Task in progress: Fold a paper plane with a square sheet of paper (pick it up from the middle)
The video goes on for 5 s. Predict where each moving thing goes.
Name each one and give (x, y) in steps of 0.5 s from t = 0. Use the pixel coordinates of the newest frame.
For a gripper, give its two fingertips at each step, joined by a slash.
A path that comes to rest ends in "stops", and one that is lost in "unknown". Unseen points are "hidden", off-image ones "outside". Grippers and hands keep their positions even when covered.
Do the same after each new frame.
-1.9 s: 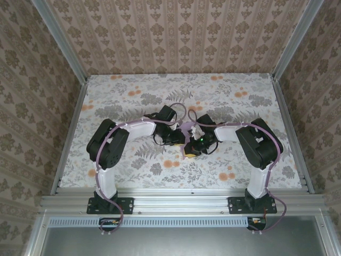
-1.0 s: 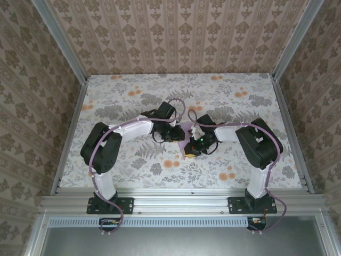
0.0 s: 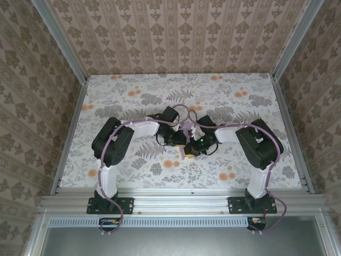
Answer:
robot's right gripper: (183, 155)/(184, 156) (182, 158)/(183, 158) (181, 158)/(182, 158) (188, 147)/(188, 148) (186, 146)/(187, 146) (188, 146)/(188, 146) (194, 140)/(194, 140) (198, 135)/(198, 135) (192, 141)/(195, 142) (193, 142)/(196, 143) (191, 140)/(193, 142)

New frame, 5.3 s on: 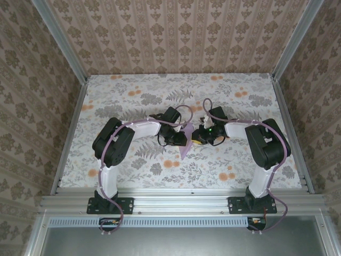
robot's left gripper: (182, 146)/(184, 146) (181, 145)/(184, 145) (179, 147)/(181, 147) (177, 148)/(179, 148) stops
robot's right gripper: (190, 140)/(192, 141) (191, 142)/(192, 142) (191, 143)/(191, 143) (191, 143)/(192, 143) (191, 143)/(191, 143) (189, 143)/(189, 143) (185, 142)/(185, 142) (182, 139)/(183, 139) (180, 140)/(180, 140) stops

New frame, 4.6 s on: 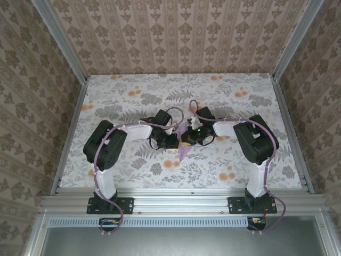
robot's right gripper: (180, 143)/(180, 143) (179, 142)/(179, 142) (178, 141)/(178, 141) (178, 143)/(178, 143) (177, 142)/(178, 143) (176, 142)/(178, 143) (176, 142)/(177, 143) (176, 142)/(177, 143) (175, 140)/(177, 141) (177, 135)/(179, 137) (176, 132)/(178, 133)

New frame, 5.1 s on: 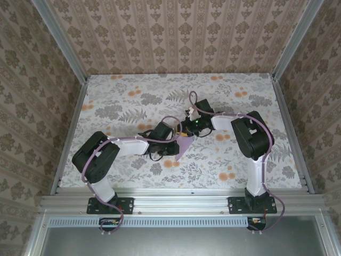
robot's left gripper: (176, 151)/(177, 151) (175, 152)/(177, 152) (172, 151)/(177, 151) (174, 141)/(180, 141) (171, 143)/(178, 142) (171, 140)/(179, 139) (175, 142)/(180, 141) (174, 145)/(177, 145) (174, 147)/(176, 146) stops

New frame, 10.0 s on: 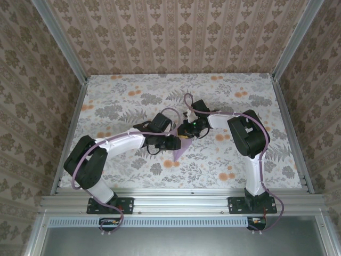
robot's left gripper: (172, 147)/(179, 147) (177, 149)/(180, 149) (176, 151)/(179, 151) (176, 152)/(178, 152) (176, 153)/(177, 153) (176, 153)/(178, 153) (177, 153)/(178, 153) (176, 155)/(178, 155) (175, 160)/(177, 160) (174, 165)/(176, 166) (176, 155)/(177, 155)
robot's right gripper: (177, 136)/(179, 136) (177, 136)/(179, 136) (177, 136)/(179, 136) (177, 136)/(179, 136) (178, 135)/(180, 136) (179, 141)/(179, 141) (176, 145)/(176, 145) stops

